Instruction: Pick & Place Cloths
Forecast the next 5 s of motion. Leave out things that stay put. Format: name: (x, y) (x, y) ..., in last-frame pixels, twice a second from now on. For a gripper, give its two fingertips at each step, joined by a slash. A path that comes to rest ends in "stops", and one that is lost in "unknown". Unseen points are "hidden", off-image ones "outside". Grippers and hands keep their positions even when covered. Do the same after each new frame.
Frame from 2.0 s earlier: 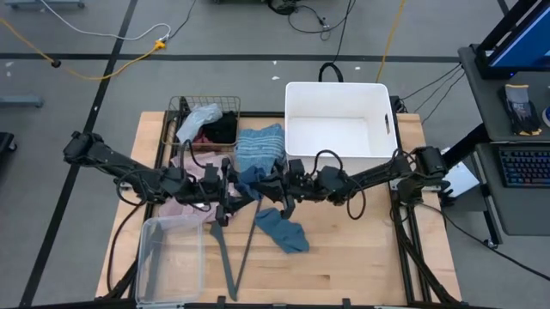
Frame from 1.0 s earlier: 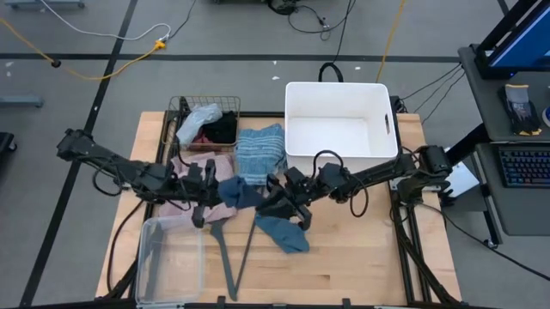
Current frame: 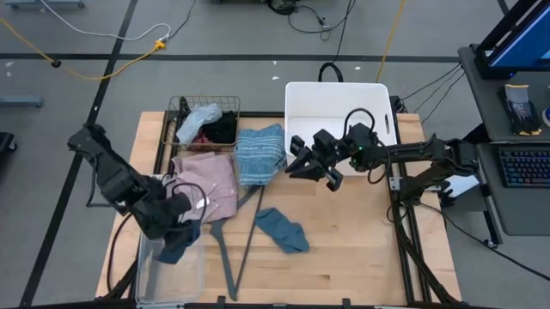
navy blue sock: (179, 242) (181, 249) (183, 256) stops
robot's left gripper: (186, 239)/(186, 239) (181, 248)/(181, 249) (184, 252)/(185, 252) (177, 254)/(179, 255) (173, 249)/(183, 256) (176, 233)/(188, 242) (197, 174)/(208, 183) (191, 124)/(204, 133) (195, 119)/(207, 127) stops

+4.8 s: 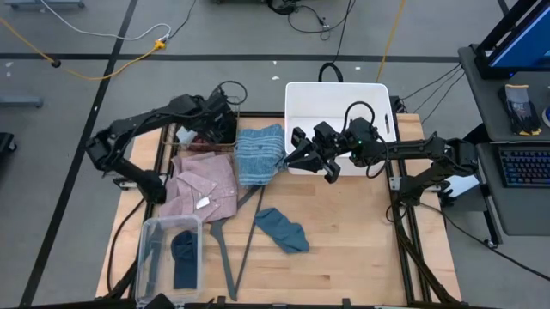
pale gray-blue cloth: (198, 121) (197, 121) (197, 121) (196, 119) (196, 115) (201, 112) (208, 110) (204, 109) (198, 120) stops
robot's left gripper: (198, 121)/(207, 131) (194, 120)/(200, 127) (200, 124)/(200, 124) (192, 112)/(192, 112) (191, 97)/(191, 97) (188, 98)/(188, 98) (187, 97)/(187, 97) (186, 94)/(186, 94) (192, 99)/(192, 99) (189, 107)/(189, 107) (193, 111)/(193, 111)

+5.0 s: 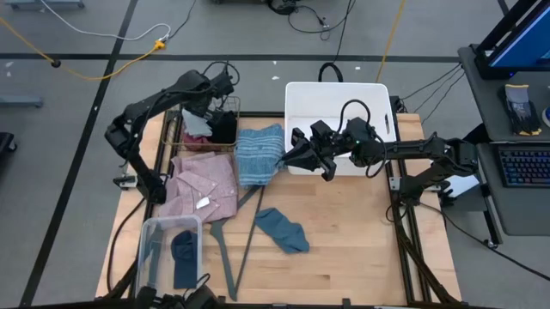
robot's left gripper: (193, 111)/(193, 111) (200, 129)/(200, 129) (200, 131)/(204, 133) (194, 123)/(204, 128) (203, 124)/(211, 131) (216, 150)/(218, 158) (217, 174)/(217, 175) stops
robot's right gripper: (285, 161)/(282, 158) (285, 161)/(282, 158) (286, 162)/(283, 159) (286, 163)/(283, 160) (289, 175)/(286, 172) (289, 200)/(288, 199) (285, 231)/(285, 231) (288, 252)/(288, 252) (289, 249)/(289, 249) (290, 252)/(288, 242) (292, 247)/(289, 235)

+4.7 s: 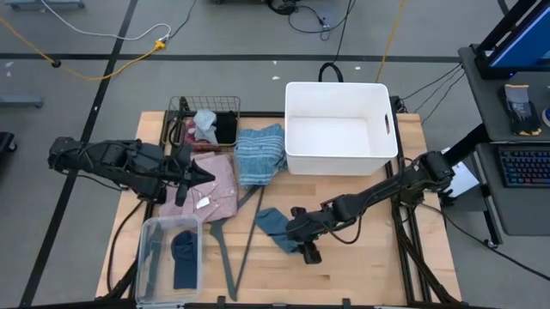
teal sock: (280, 230) (280, 230) (280, 230) (280, 231) (282, 238) (289, 242) (289, 230) (280, 205) (272, 180) (274, 169) (271, 162)
robot's left gripper: (216, 178)/(216, 178) (216, 176)/(216, 177) (216, 176)/(216, 177) (216, 176)/(216, 177) (216, 176)/(216, 177) (216, 176)/(216, 177) (216, 176)/(216, 176) (239, 170)/(239, 176) (254, 150)/(258, 165) (264, 148)/(268, 164) (268, 147)/(271, 162)
robot's right gripper: (291, 252)/(289, 240) (291, 246)/(289, 234) (291, 244)/(289, 234) (295, 239)/(295, 238) (288, 241)/(288, 241) (289, 234)/(289, 234) (302, 228)/(302, 228) (283, 187)/(283, 187) (276, 159)/(276, 159) (268, 155)/(268, 155) (268, 151)/(268, 151)

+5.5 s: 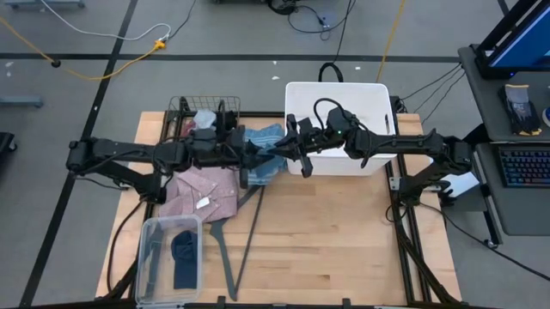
teal sock: (267, 160) (264, 159) (237, 167) (196, 204) (171, 230) (169, 238) (168, 246) (168, 253) (172, 260) (177, 265) (178, 265)
robot's left gripper: (274, 152)/(274, 155) (269, 152)/(269, 153) (244, 158)/(244, 159) (218, 207)/(218, 207) (171, 233)/(172, 233) (175, 238)/(176, 239) (182, 246)/(182, 246) (186, 252)/(187, 253) (184, 251)/(191, 255) (187, 250)/(197, 253) (218, 203)/(222, 206)
robot's right gripper: (268, 151)/(268, 151) (270, 152)/(269, 148) (277, 162)/(274, 155) (277, 156)/(274, 149) (276, 153)/(274, 146) (275, 149)/(273, 142) (275, 149)/(273, 142) (275, 149)/(273, 142) (275, 150)/(273, 142) (279, 139)/(276, 131) (286, 132)/(283, 124)

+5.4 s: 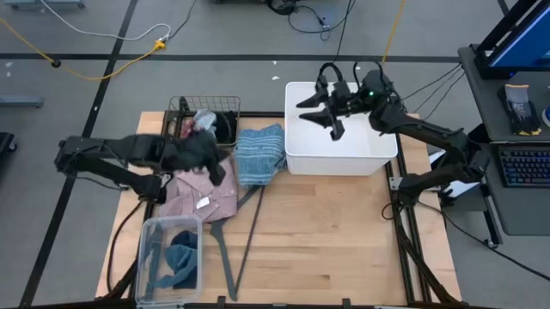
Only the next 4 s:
robot's left gripper: (230, 154)/(230, 155) (233, 110)/(233, 110) (251, 106)/(251, 107) (258, 127)/(258, 128) (261, 145)/(264, 153) (267, 143)/(274, 156) (266, 150)/(273, 162) (265, 157)/(270, 165) (268, 161)/(269, 162)
robot's right gripper: (300, 116)/(297, 107) (320, 100)/(319, 91) (332, 89)/(332, 80) (331, 106)/(330, 98) (347, 124)/(346, 115) (348, 131)/(346, 123) stops

